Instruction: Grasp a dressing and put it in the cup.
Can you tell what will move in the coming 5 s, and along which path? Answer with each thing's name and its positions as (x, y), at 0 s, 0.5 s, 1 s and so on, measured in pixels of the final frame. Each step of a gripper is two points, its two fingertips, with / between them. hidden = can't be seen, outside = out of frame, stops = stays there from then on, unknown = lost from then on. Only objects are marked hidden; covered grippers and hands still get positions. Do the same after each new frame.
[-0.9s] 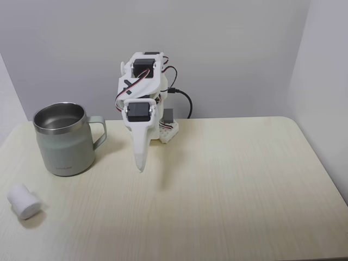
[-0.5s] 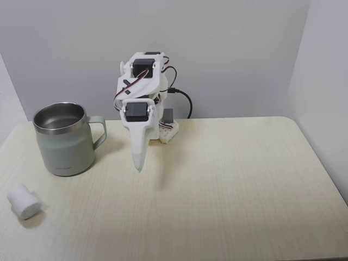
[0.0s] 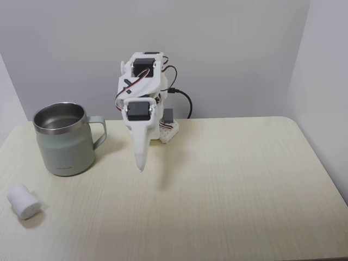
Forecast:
white gauze roll: (24, 201) (24, 201) (24, 201) (24, 201) (24, 201) (24, 201) (18, 188) (13, 175) (18, 150) (39, 109) (62, 94)
white robot gripper: (141, 171)/(141, 167) (136, 110)/(138, 107) (84, 129)/(92, 124) (31, 148)/(46, 141) (0, 173)/(20, 162) (1, 207)/(25, 188) (0, 194)/(20, 178) (0, 182)/(15, 168) (6, 158)/(19, 146) (26, 117)/(40, 107) (52, 101)/(64, 92)

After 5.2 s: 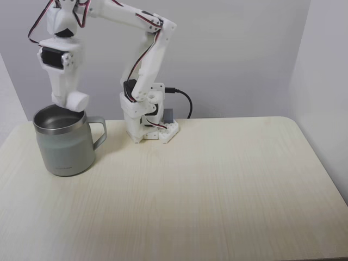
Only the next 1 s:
white gauze roll: (71, 99) (63, 103) hidden
white robot gripper: (62, 107)/(72, 97) (54, 109)/(64, 100) (29, 109)/(52, 99)

